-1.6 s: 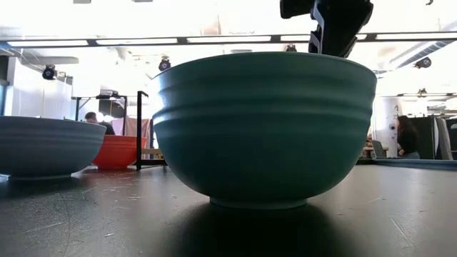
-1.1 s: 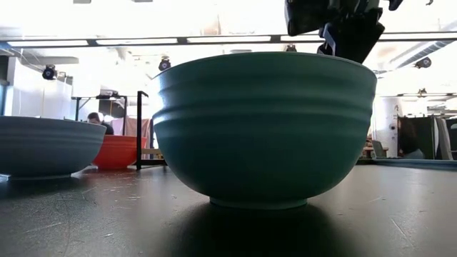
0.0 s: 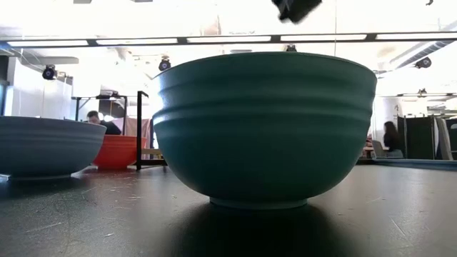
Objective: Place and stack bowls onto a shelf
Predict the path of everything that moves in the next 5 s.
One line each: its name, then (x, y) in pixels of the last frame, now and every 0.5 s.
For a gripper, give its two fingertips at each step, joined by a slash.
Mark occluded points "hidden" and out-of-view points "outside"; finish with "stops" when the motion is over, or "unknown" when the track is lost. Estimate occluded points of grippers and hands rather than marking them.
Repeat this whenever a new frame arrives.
small orange bowl: hidden hidden (232, 0) (272, 0) hidden hidden (313, 5) (335, 28) (317, 44) hidden hidden
left gripper: outside outside outside outside outside outside outside (265, 9)/(274, 6) (231, 46)/(235, 43) (218, 59)/(223, 57) (197, 78)/(202, 76)
right gripper: (281, 20)/(296, 23) outside outside outside outside outside outside outside (299, 37)/(326, 39) (292, 102)/(302, 104) (285, 119)/(294, 121)

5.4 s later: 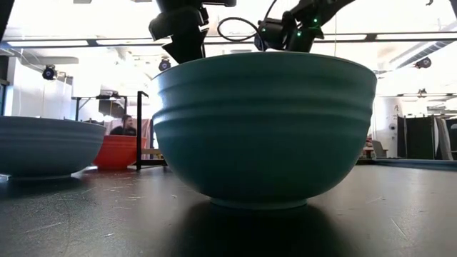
large blue bowl: (37, 146) (37, 146) (37, 146) (37, 146) (51, 138) (86, 118) (122, 97) (143, 85) hidden hidden hidden
left gripper: (196, 81)/(201, 79) (181, 87)/(187, 84) (109, 103)/(118, 99) (66, 115)/(74, 110) (84, 105)/(90, 103) (106, 97)/(110, 94) (127, 90)/(131, 85) (157, 92)/(161, 87) (200, 107)/(204, 104) (190, 118)/(194, 115) (185, 123)/(189, 120)
right gripper: (285, 124)/(293, 126) (282, 111)/(292, 112) (291, 93)/(298, 94) (296, 79)/(303, 81) (297, 77)/(304, 78) (298, 73)/(304, 74) (299, 69)/(305, 70) (303, 64)/(309, 65) (313, 58)/(318, 59) stops

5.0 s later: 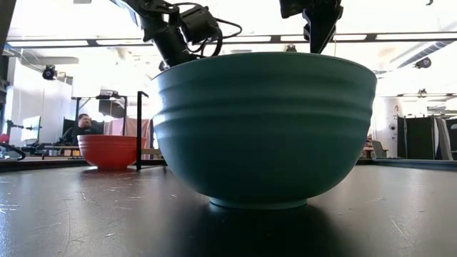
large green bowl: (263, 127) (263, 127) (263, 127) (263, 127) (263, 127) (263, 127) (263, 127) (262, 127) (243, 127) (232, 106) (233, 82)
left gripper: (185, 123)/(189, 120) (181, 126)/(186, 123) (189, 116)/(194, 113) (196, 106)/(202, 103) (203, 98)/(210, 94) (211, 92)/(219, 85) (208, 96)/(222, 89) (209, 109)/(222, 101) (209, 110)/(217, 104) (211, 92)/(217, 87) (215, 74)/(220, 70)
right gripper: (313, 57)/(318, 58) (313, 57)/(318, 58) (313, 57)/(318, 58) (313, 57)/(318, 58) (319, 55)/(324, 55) (334, 49)/(339, 49) (354, 37)/(359, 37) (364, 32)/(370, 32) (364, 33)/(369, 33) (339, 29)/(345, 31) (305, 23)/(310, 29)

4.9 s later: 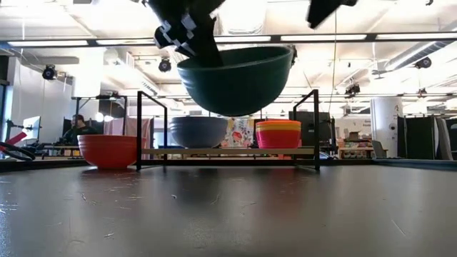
large green bowl: (236, 80) (221, 91) (202, 98) (200, 114) (198, 115) (196, 117) (198, 114) (197, 116) stops
left gripper: (217, 71)/(222, 67) (205, 82)/(209, 79) (184, 92)/(188, 90) (184, 108)/(188, 106) (183, 110)/(187, 108) (181, 112)/(186, 110) (181, 108)/(186, 106) (179, 109)/(184, 107) (181, 114)/(189, 112) (187, 95)/(194, 93) (191, 80)/(199, 79)
right gripper: (308, 22)/(313, 29) (300, 29)/(307, 34) (323, 38)/(330, 41) (325, 37)/(332, 41) (327, 37)/(333, 41) (328, 37)/(334, 41) (328, 37)/(335, 41) (330, 37)/(336, 41) (330, 37)/(336, 41) (337, 35)/(343, 40) (343, 34)/(349, 39)

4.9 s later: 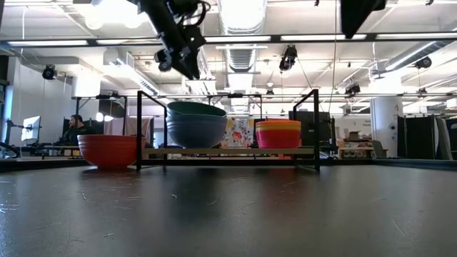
large off-white bowl: hidden hidden hidden hidden hidden (354, 44) (316, 39) (278, 34) (255, 32) (247, 48) (227, 66)
left gripper: (191, 80)/(199, 79) outside outside outside outside outside outside outside (227, 18)/(234, 15) (230, 37)/(235, 34) (216, 57)/(221, 54)
right gripper: (343, 34)/(349, 39) outside outside outside outside (359, 20)/(366, 27) (327, 24)/(334, 30) (295, 28)/(301, 32) (276, 31)/(281, 34) (272, 28)/(280, 32) (282, 12)/(292, 21)

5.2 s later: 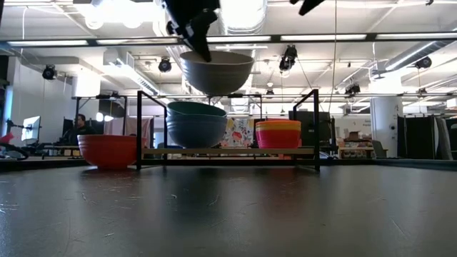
large off-white bowl: (216, 72) (207, 92) (199, 112) (197, 114) stops
left gripper: (206, 64)/(211, 61) (195, 85)/(200, 82) (184, 106)/(189, 104) (186, 93)/(191, 91) (156, 72)/(160, 70) (112, 108)/(118, 107) (108, 135)/(113, 132) (120, 143)/(124, 141) (115, 140)/(118, 138) (104, 139)/(108, 137) (107, 141)/(110, 138)
right gripper: (291, 3)/(301, 15) (300, 16)/(310, 25) (308, 29)/(318, 35) (309, 31)/(318, 36) (316, 34)/(325, 39) (317, 35)/(326, 40) (317, 35)/(326, 41) (318, 35)/(328, 41) stops

